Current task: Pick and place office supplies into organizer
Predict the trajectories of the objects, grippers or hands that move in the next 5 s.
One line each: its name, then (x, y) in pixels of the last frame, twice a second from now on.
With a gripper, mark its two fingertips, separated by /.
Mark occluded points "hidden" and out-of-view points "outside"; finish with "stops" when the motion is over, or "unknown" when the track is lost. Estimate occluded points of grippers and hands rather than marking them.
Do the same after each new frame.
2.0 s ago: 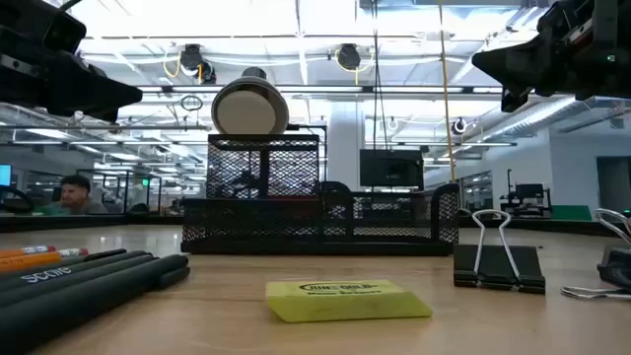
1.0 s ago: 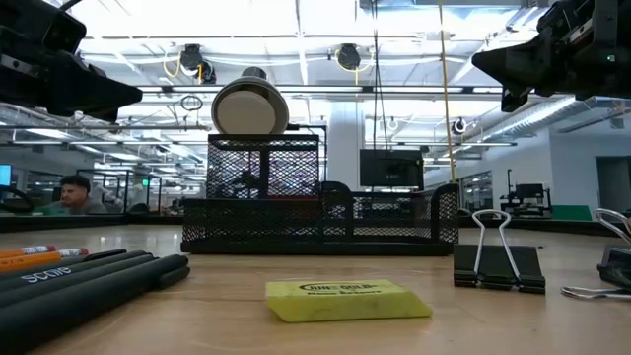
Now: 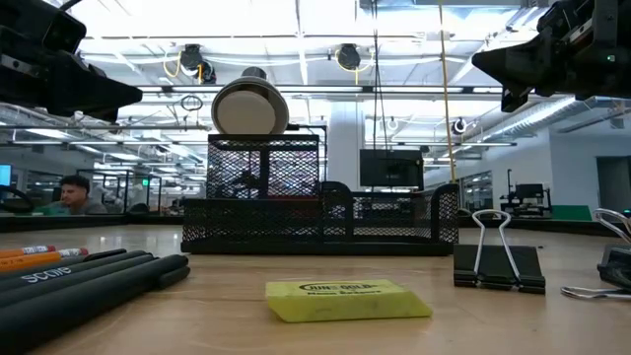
robot's left gripper: (144, 95)/(141, 94) (144, 95)/(141, 94) (144, 95)/(141, 94) (144, 95)/(141, 94) (147, 96)/(145, 96) (152, 55)/(150, 51) (149, 24)/(148, 20) outside outside (31, 214)/(45, 214) (9, 231)/(51, 233)
robot's right gripper: (475, 62)/(475, 62) (475, 62)/(475, 62) (475, 62)/(475, 62) (475, 62)/(475, 62) (476, 57)/(476, 57) (475, 57)/(475, 57) (477, 47)/(477, 47) (477, 46)/(477, 46) (478, 39)/(478, 39) (482, 26)/(482, 26) (480, 33)/(480, 33)

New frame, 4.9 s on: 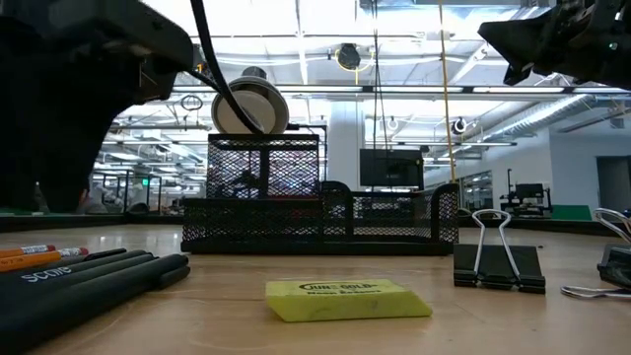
orange pencil: (24, 252) (24, 252) (28, 253) (32, 254) (36, 255) (54, 255) (81, 120) (165, 18) (243, 6) (297, 43) (316, 84)
robot's left gripper: (15, 219)/(59, 217) outside/(27, 258) outside outside outside (67, 279)/(68, 279) (92, 145)/(92, 144) outside outside outside (338, 43)/(338, 43)

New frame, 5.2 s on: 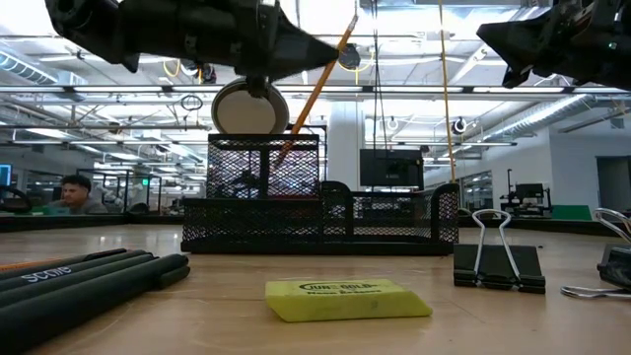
orange pencil: (314, 94) (303, 121) (295, 141) (287, 161) (282, 173) stops
robot's left gripper: (334, 55)/(335, 54) (321, 80)/(321, 79) (322, 120)/(322, 119) (320, 123)/(324, 118) (319, 68)/(326, 49) (250, 44)/(267, 11) (93, 211)/(112, 199) outside outside outside outside

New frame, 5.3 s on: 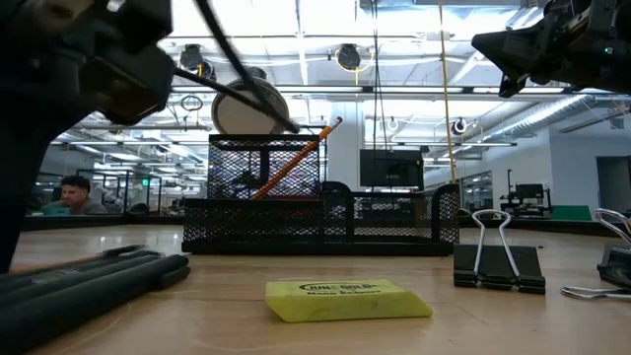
orange pencil: (44, 265) (69, 262) (99, 225) (153, 8) (258, 5) (305, 51) (304, 103) (300, 126) (296, 142) (293, 158) (292, 160)
black pen with white logo: (71, 273) (81, 274) (87, 275) stops
black pen with white logo: (74, 281) (84, 282) (90, 283) stops
black pen: (87, 298) (97, 300) (103, 301) stops
robot's left gripper: outside (47, 326)/(48, 327) (97, 233)/(97, 233) outside outside (331, 21)/(331, 20) (320, 75)/(320, 75) (316, 119)/(316, 118) (306, 146)/(307, 145) (306, 145)/(306, 143) (308, 131)/(310, 121)

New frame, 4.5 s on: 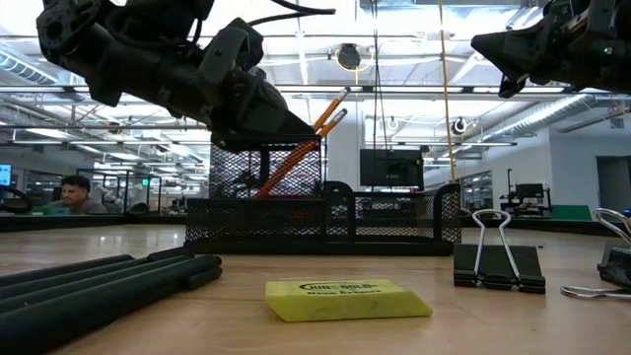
black pen: (61, 272) (61, 272) (61, 272) (61, 272) (61, 272) (58, 272) (39, 269) hidden hidden hidden hidden
black pen with white logo: (87, 275) (87, 275) (87, 275) (87, 275) (87, 275) (87, 275) (87, 275) (87, 275) (108, 293) stops
black pen with white logo: (90, 283) (90, 283) (90, 283) (90, 283) (90, 283) (90, 283) (90, 283) (90, 283) (120, 306) stops
black pen: (103, 301) (103, 301) (103, 301) (103, 301) (103, 301) (103, 301) (103, 301) (103, 301) (166, 316) stops
robot's left gripper: (306, 145)/(306, 143) (308, 131)/(310, 121) (314, 66)/(318, 45) (251, 97)/(255, 73) (64, 210)/(65, 209) (41, 261)/(41, 261) outside outside (53, 219)/(53, 219) outside outside

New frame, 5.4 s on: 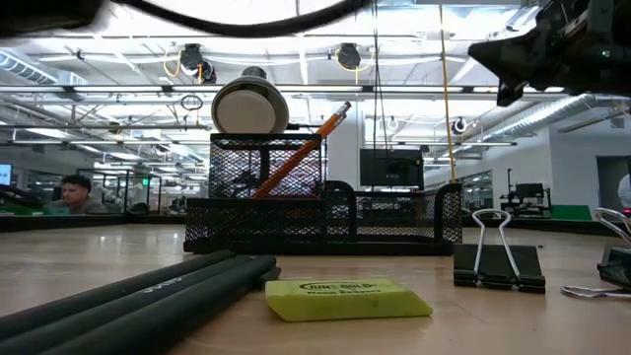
black pen: hidden hidden hidden hidden hidden hidden (14, 259) (26, 262) (37, 265) stops
robot's left gripper: outside outside outside outside outside outside outside outside outside outside/(51, 165) outside

